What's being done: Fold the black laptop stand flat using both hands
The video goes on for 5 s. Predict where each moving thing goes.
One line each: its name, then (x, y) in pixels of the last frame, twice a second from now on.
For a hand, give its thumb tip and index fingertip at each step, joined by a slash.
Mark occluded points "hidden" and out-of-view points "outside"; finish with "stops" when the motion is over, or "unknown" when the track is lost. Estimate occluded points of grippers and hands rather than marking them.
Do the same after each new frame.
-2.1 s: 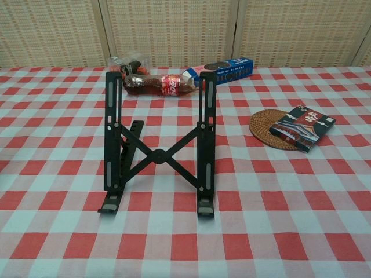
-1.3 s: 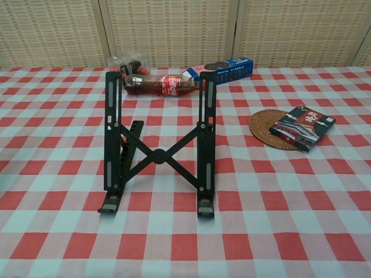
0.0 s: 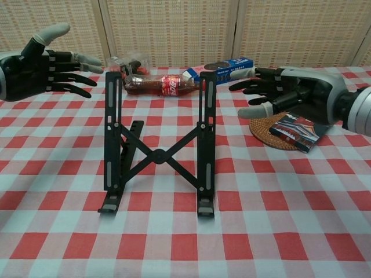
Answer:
black folding laptop stand: (158, 146) (158, 146) (150, 149) (146, 157) (146, 159) (146, 160) (142, 161) (140, 163) (139, 164) (139, 165) (136, 167)
left robot hand: (70, 27)/(102, 64) (89, 33)/(122, 75) (65, 14)/(113, 66) (36, 31)/(95, 89) (45, 44)/(99, 97) (45, 43)/(98, 95) (67, 52)/(116, 99) (87, 83)/(129, 129) (92, 91)/(132, 133) (68, 113)/(110, 132) (64, 163)/(98, 145)
right robot hand: (238, 113)/(230, 75) (207, 115)/(203, 79) (208, 115)/(187, 85) (227, 134)/(190, 95) (196, 149)/(171, 113) (190, 167)/(167, 136) (193, 160)/(169, 130) (195, 128)/(170, 99) (199, 112)/(175, 84) (204, 88)/(179, 62) (207, 81)/(181, 55)

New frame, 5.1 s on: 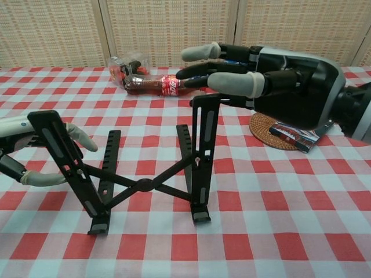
black folding laptop stand: (136, 168) (136, 169) (136, 169) (136, 168) (136, 167) (136, 168) (135, 167) (133, 166) (131, 166) (129, 166) (127, 166)
left robot hand: (66, 178)/(96, 149) (58, 182)/(92, 137) (63, 207)/(94, 157) (87, 201)/(106, 159) (92, 195)/(108, 164) (89, 198)/(107, 166) (88, 197)/(108, 166) (87, 194)/(108, 164) (85, 193)/(107, 164) stops
right robot hand: (208, 81)/(181, 55) (214, 85)/(185, 58) (219, 84)/(190, 57) (222, 84)/(193, 56) (222, 84)/(193, 57) (220, 86)/(191, 60) (221, 93)/(192, 64) (227, 119)/(202, 88) (225, 157)/(210, 130) (207, 175)/(201, 146) (194, 181)/(194, 147)

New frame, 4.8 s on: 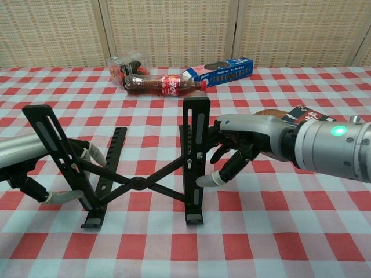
black folding laptop stand: (128, 166) (126, 165) (126, 164) (132, 161) (139, 161) (148, 174) stops
left robot hand: (83, 193)/(105, 164) (82, 193)/(104, 163) (82, 192)/(103, 163) (74, 187)/(102, 146) (54, 170)/(84, 118) (50, 145)/(79, 96) (68, 132)/(97, 88) (92, 141)/(122, 99) (100, 146)/(130, 106) (103, 148)/(131, 107) (105, 149)/(130, 107)
right robot hand: (197, 182)/(195, 147) (191, 181)/(192, 148) (190, 181)/(190, 147) (186, 174)/(172, 134) (177, 140)/(175, 86) (195, 116)/(188, 54) (215, 139)/(179, 66) (220, 168)/(166, 104) (216, 179)/(161, 125) (206, 182)/(152, 132) (198, 184)/(143, 132)

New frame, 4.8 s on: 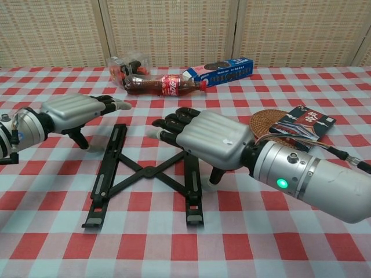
black folding laptop stand: (148, 173) (142, 172) (140, 172) (140, 174) (141, 180) (141, 180) (141, 180) (140, 179) (142, 177) (145, 177) (146, 178)
left robot hand: (104, 149)/(131, 107) (105, 149)/(129, 108) (108, 151)/(130, 110) (116, 152)/(136, 113) (107, 147)/(128, 103) (82, 138)/(103, 91) (67, 135)/(87, 87) (62, 135)/(81, 87) (62, 136)/(81, 88) (53, 129)/(72, 79) (19, 117)/(28, 66)
right robot hand: (202, 184)/(146, 133) (194, 183)/(138, 131) (183, 180)/(129, 124) (168, 177)/(115, 116) (160, 171)/(104, 107) (177, 185)/(105, 148) (184, 195)/(106, 176) (173, 196)/(107, 187) (163, 191)/(116, 188) (179, 175)/(124, 151) (255, 137)/(203, 81)

